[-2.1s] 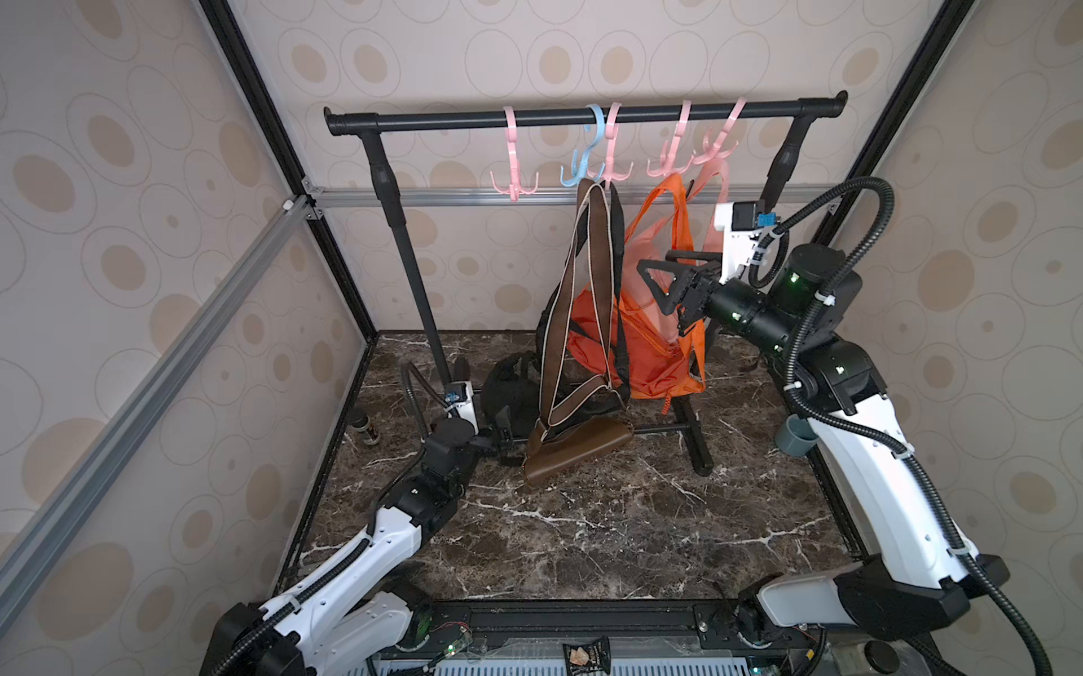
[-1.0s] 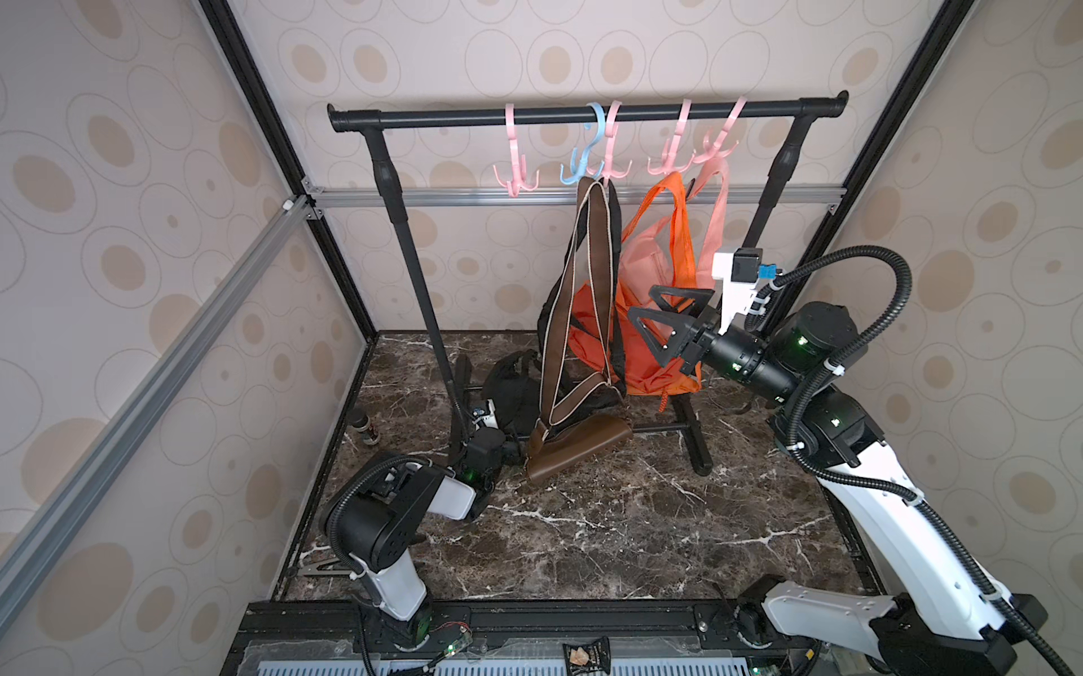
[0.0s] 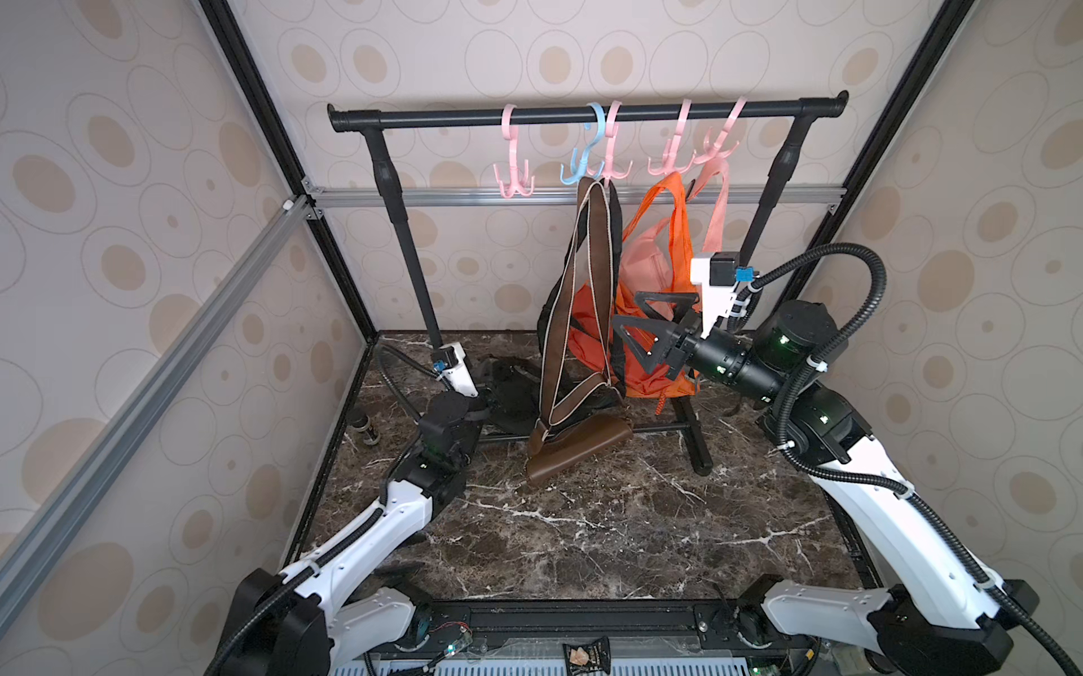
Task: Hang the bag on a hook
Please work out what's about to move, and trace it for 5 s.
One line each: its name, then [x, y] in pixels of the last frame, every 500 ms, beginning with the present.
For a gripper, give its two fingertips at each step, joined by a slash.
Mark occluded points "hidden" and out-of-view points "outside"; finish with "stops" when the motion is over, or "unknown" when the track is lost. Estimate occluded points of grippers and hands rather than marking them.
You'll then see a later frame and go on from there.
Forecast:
black shoulder bag: [513, 394] [499, 395] [489, 409] [484, 400] [487, 398] [491, 398] [500, 363] [503, 349] [503, 349] [505, 346] [508, 342]
robot's left gripper: [494, 360]/[495, 360] [476, 251]/[476, 251] [469, 208]/[469, 208] [468, 219]/[468, 219] [471, 219]/[471, 219] [457, 211]/[457, 211] [468, 174]/[468, 174] [474, 155]/[474, 155] [482, 147]/[482, 147] [485, 136]/[485, 136] [482, 149]/[482, 149]
robot's right gripper: [613, 318]/[633, 297] [568, 333]/[580, 301] [483, 349]/[495, 316] [483, 337]/[497, 298] [468, 330]/[472, 315] [502, 292]/[502, 292] [534, 216]/[534, 216] [542, 197]/[542, 197] [547, 195]/[547, 195] [554, 188]/[554, 188] [548, 197]/[548, 197]

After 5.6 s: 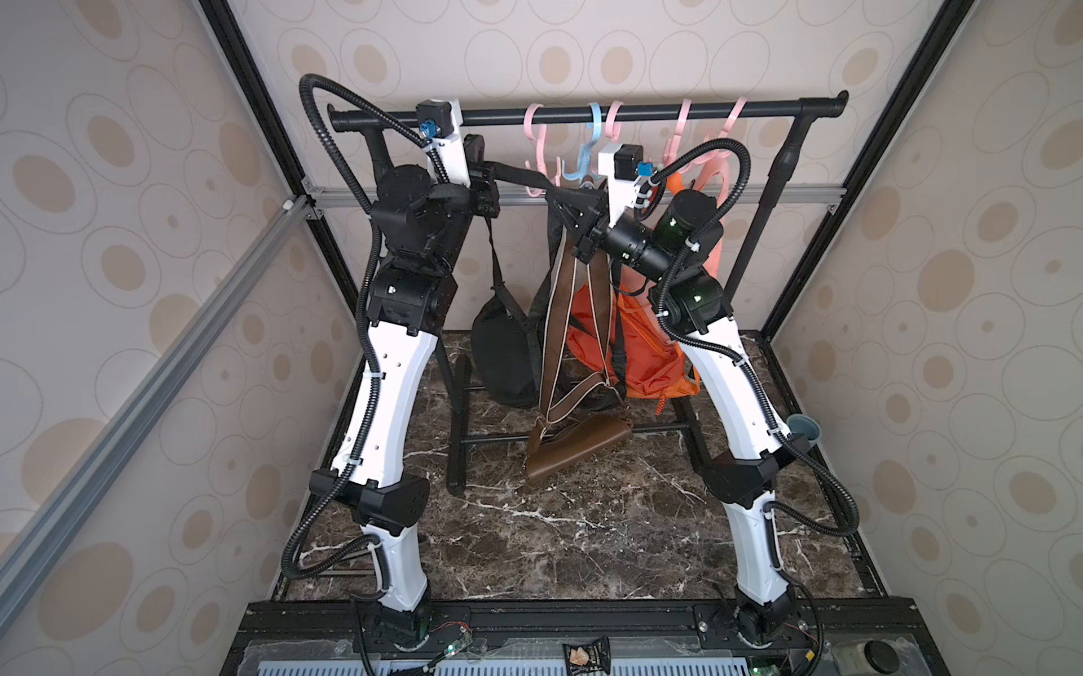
black shoulder bag: [511, 336] [505, 341] [506, 335] [511, 338] [515, 344] [504, 363] stops
pink plastic hook: [540, 155] [540, 155] [540, 154] [536, 151] [528, 149] [487, 152] stops
robot's left gripper: [478, 137]/[478, 137] [482, 135]/[482, 135] [480, 122]/[480, 122] [488, 137]/[488, 137] [471, 181]/[494, 182] [445, 228]/[500, 229] [439, 302]/[492, 305] [414, 425]/[461, 419] [399, 443]/[443, 433] [396, 426]/[439, 415] [404, 423]/[446, 416]
robot's right gripper: [551, 189]/[551, 189] [553, 188]/[553, 188] [557, 179]/[557, 179] [556, 188]/[556, 188] [563, 189]/[570, 185] [579, 186]/[597, 173] [571, 244]/[610, 212] [679, 371]/[728, 371] [709, 421]/[753, 430] [699, 417]/[741, 421] [695, 418]/[736, 421]

